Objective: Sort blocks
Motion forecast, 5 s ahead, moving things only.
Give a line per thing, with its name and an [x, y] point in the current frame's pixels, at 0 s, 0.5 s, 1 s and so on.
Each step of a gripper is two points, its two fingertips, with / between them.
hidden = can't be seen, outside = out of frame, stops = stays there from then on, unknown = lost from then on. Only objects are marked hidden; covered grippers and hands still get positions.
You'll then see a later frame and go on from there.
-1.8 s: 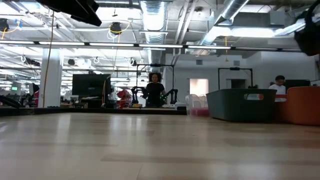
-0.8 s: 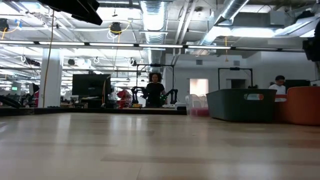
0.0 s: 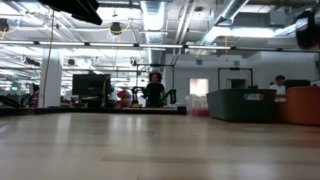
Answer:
robot's right gripper: outside [299, 74]/[305, 73] [294, 81]/[303, 76] [301, 68]/[307, 68] outside outside outside outside outside [268, 70]/[271, 70] [291, 72]/[294, 70]

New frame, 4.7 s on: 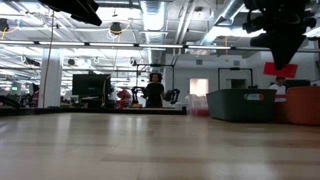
red rectangular block: [281, 70] [294, 78] [290, 97] stops
robot's left gripper: [99, 23]/[88, 17] [96, 28]/[84, 22] [96, 28]/[84, 22] [96, 28]/[85, 21] [96, 28]/[84, 22] [96, 28]/[84, 22] [96, 28]/[84, 22] [98, 27]/[87, 22] [95, 35]/[82, 33] [96, 28]/[88, 25] [94, 17]/[87, 13]
robot's right gripper: [276, 68]/[279, 67] [293, 73]/[297, 70] [292, 69]/[296, 68] outside outside outside [294, 82]/[295, 81] [235, 74]/[236, 73] [234, 99]/[235, 99] [231, 85]/[238, 84] [233, 42]/[236, 49]

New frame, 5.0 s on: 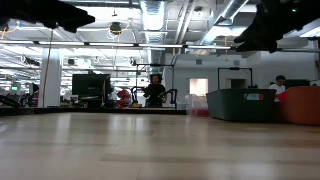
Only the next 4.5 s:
robot's left gripper: [94, 17]/[87, 13] [93, 36]/[90, 33] [94, 38]/[93, 37] [91, 54]/[91, 54] [90, 60]/[90, 60] [83, 80]/[83, 80] [82, 82]/[82, 82] stops
robot's right gripper: [233, 42]/[236, 49] [240, 50]/[241, 55] [242, 48]/[242, 51] [245, 51]/[245, 55] stops

